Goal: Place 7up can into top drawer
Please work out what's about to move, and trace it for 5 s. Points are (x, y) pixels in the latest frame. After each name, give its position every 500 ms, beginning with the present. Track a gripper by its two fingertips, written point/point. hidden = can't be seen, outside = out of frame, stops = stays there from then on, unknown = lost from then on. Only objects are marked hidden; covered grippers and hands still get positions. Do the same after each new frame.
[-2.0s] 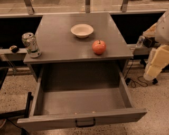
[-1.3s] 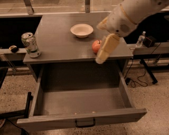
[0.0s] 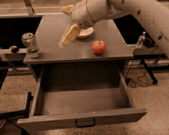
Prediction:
green and silver 7up can: (31, 45) (31, 45) (31, 45) (31, 45) (31, 45) (31, 46) (30, 46) (36, 45) (48, 47) (54, 55) (56, 60)
robot gripper: (61, 46)/(62, 9) (42, 43)/(49, 12) (34, 43)/(43, 14) (33, 43)/(41, 17) (28, 45)/(34, 24) (22, 46)/(27, 32) (19, 47)/(24, 34) (27, 44)/(29, 32) (40, 49)/(40, 33) (46, 57)/(46, 43) (48, 61)/(47, 48)

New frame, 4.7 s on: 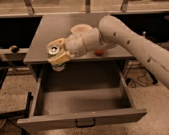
green and silver 7up can: (56, 58) (58, 62) (65, 79) (71, 92) (73, 94) (74, 94) (75, 94) (73, 95) (72, 97) (72, 98) (72, 98)
robot gripper: (48, 60)/(47, 46) (50, 64)/(50, 50) (57, 79)/(58, 66) (63, 92)/(65, 79) (65, 94)/(67, 82) (67, 95)/(68, 83) (69, 96)/(69, 84) (67, 99)/(66, 87) (67, 101)/(65, 89) (70, 108)/(65, 87) (75, 109)/(68, 80)

